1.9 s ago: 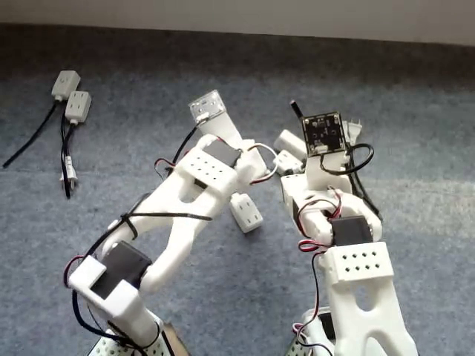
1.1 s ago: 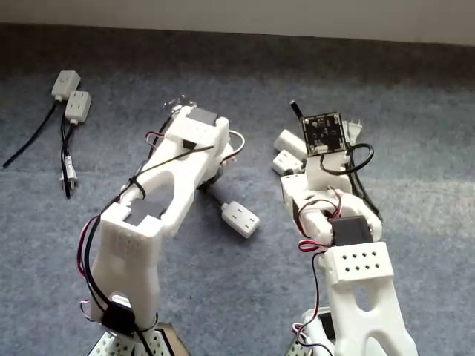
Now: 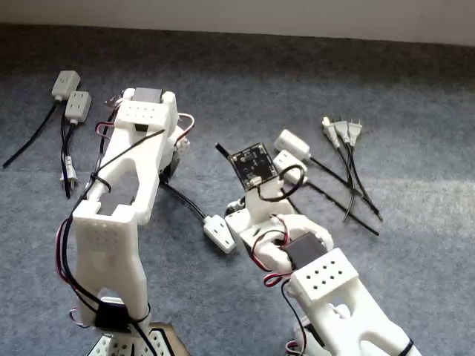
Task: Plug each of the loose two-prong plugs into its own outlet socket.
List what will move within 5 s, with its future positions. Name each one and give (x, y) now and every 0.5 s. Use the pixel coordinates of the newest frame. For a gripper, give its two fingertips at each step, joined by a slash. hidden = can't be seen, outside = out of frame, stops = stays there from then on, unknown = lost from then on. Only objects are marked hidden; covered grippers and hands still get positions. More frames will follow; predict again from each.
white outlet socket with black cord: (211, 225) (212, 225) (212, 225) (214, 220) (216, 214) (218, 213) (218, 211) (216, 209) (220, 201) (228, 189) (231, 189)
white two-prong plug with black cord: (251, 182) (238, 192) (212, 221) (219, 220) (226, 212) (232, 214) (237, 218) (239, 219) (244, 206) (256, 190) (261, 172)
left gripper: (158, 182)/(164, 179) (160, 187)/(165, 185) (160, 187)/(165, 185) (155, 194)/(162, 195) (145, 199)/(153, 202) (141, 199)/(148, 202) (132, 199)/(140, 201) (118, 198)/(126, 200) stops
right gripper: (258, 200)/(269, 193) (247, 210)/(257, 202) (224, 235)/(232, 225) (229, 233)/(238, 224) (236, 227)/(244, 217) (242, 227)/(250, 218) (247, 229)/(256, 221) (247, 231)/(255, 222) (252, 221)/(261, 212) (263, 207)/(273, 200) (270, 193)/(280, 187)

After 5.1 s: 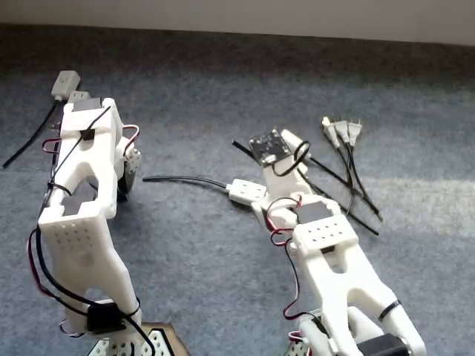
white outlet socket with black cord: (232, 189) (232, 189) (232, 190) (232, 190) (232, 190) (232, 191) (229, 196) (227, 200) stops
white two-prong plug with black cord: (262, 168) (275, 145) (286, 145) (286, 150) (286, 154) (285, 157) (284, 158) (282, 157) (280, 156) (278, 156) (272, 156)
left gripper: (116, 197)/(123, 200) (125, 197)/(133, 199) (124, 197)/(131, 199) (132, 182)/(142, 182) (140, 168)/(153, 165) (170, 170)/(184, 166) (196, 187)/(205, 185) (190, 184)/(200, 183) (172, 173)/(184, 172) (154, 166)/(167, 164) (154, 166)/(167, 164)
right gripper: (271, 191)/(281, 185) (278, 173)/(289, 170) (286, 171)/(298, 170) (286, 175)/(298, 174) (286, 179)/(298, 177) (285, 182)/(297, 180) (285, 182)/(297, 181) (283, 182)/(295, 180) (281, 181)/(293, 179) (279, 181)/(291, 179) (274, 181)/(286, 179)

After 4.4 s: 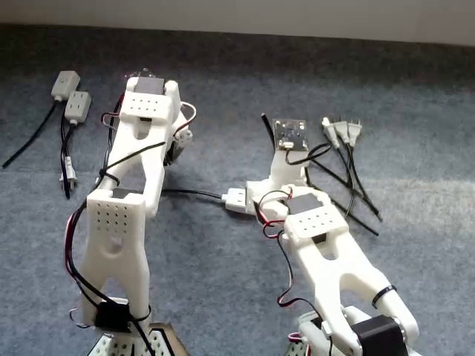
white outlet socket with black cord: (226, 199) (226, 200) (225, 201) (223, 202) (219, 202) (215, 202) (218, 199) (219, 171) (221, 142) (218, 82) (230, 82)
white two-prong plug with black cord: (279, 156) (274, 156) (268, 156) (260, 158) (245, 166) (230, 175) (219, 188) (223, 161) (226, 134) (233, 73) (240, 72)
left gripper: (154, 166)/(167, 164) (154, 166)/(167, 164) (154, 166)/(167, 164) (154, 166)/(167, 164) (153, 166)/(166, 164) (152, 166)/(164, 163) (151, 165)/(164, 163) (144, 164)/(156, 161) (137, 162)/(149, 159) stops
right gripper: (280, 181)/(292, 179) (275, 181)/(287, 179) (270, 181)/(282, 179) (263, 183)/(275, 180) (248, 190)/(259, 185) (234, 197)/(244, 190) (229, 202)/(236, 193) (229, 177)/(237, 168) (229, 151)/(239, 144) (228, 96)/(239, 90) (231, 93)/(250, 87)

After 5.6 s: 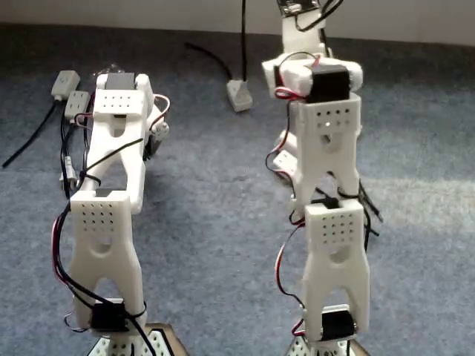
white outlet socket with black cord: (304, 153) (304, 153) (304, 153) (299, 154) (301, 156) (284, 155) (241, 185) (227, 229) (229, 224) (232, 219) (232, 219)
left gripper: (135, 162)/(148, 159) (139, 162)/(151, 159) (143, 162)/(156, 159) (143, 162)/(156, 159) (143, 162)/(156, 159) (138, 163)/(150, 160) (114, 164)/(127, 160) (111, 165)/(123, 161) (125, 164)/(138, 160) (138, 162)/(150, 160) (142, 162)/(155, 160)
right gripper: (292, 92)/(314, 89) (373, 111)/(393, 113) (303, 142)/(324, 129) (278, 154)/(296, 136) (284, 154)/(298, 138) (265, 154)/(277, 139) (221, 188)/(231, 171) (219, 229)/(226, 211) (278, 186)/(290, 170) (327, 150)/(344, 137) (331, 140)/(349, 130)

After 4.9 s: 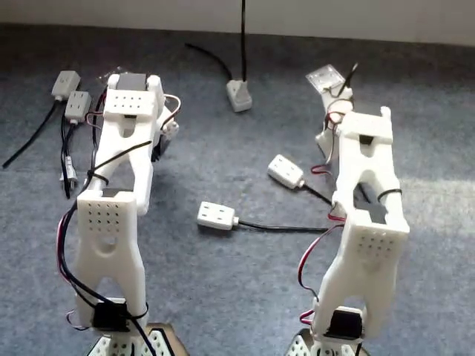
white two-prong plug with black cord: (350, 151) (345, 148) (312, 142) (269, 140) (202, 150) (211, 139) stops
white two-prong plug with black cord: hidden (350, 147) (349, 139) (348, 133) (348, 133) (348, 133) (348, 133) hidden (348, 133) stops
left gripper: (142, 162)/(155, 160) (142, 162)/(155, 160) (136, 162)/(149, 160) (121, 165)/(133, 161) (82, 173)/(94, 168) (100, 168)/(113, 163) (137, 158)/(151, 154) (172, 141)/(189, 134) (181, 133)/(199, 126) (185, 128)/(199, 123) (190, 124)/(199, 121)
right gripper: (332, 142)/(350, 131) (329, 133)/(341, 126) (295, 127)/(307, 119) (249, 126)/(261, 118) (181, 139)/(193, 131) (200, 123)/(215, 114) (256, 104)/(273, 97) (351, 98)/(369, 97) (379, 102)/(398, 104) (378, 105)/(397, 108) (377, 109)/(396, 111)

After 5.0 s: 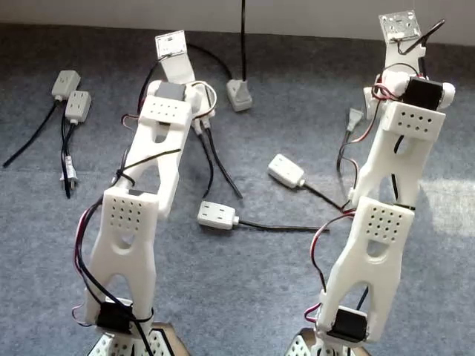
white two-prong plug with black cord: (202, 138) (186, 139) (184, 138) (186, 138) (204, 135) (234, 111) hidden hidden (178, 132) (182, 148) (193, 149)
left gripper: (190, 124)/(199, 121) (181, 124)/(190, 122) (180, 123)/(189, 122) (184, 123)/(193, 122) (209, 117)/(218, 118) (240, 100)/(250, 103) (251, 104)/(261, 108) (226, 108)/(236, 111) (183, 114)/(193, 116) (183, 132)/(193, 135) (192, 134)/(203, 138)
right gripper: (377, 109)/(396, 111) (377, 109)/(396, 111) (377, 109)/(396, 111) (377, 109)/(396, 111) (376, 111)/(395, 113) (372, 118)/(390, 121) (371, 115)/(388, 122) (365, 109)/(382, 118) (356, 102)/(373, 111) (349, 102)/(366, 110) (335, 100)/(353, 106)

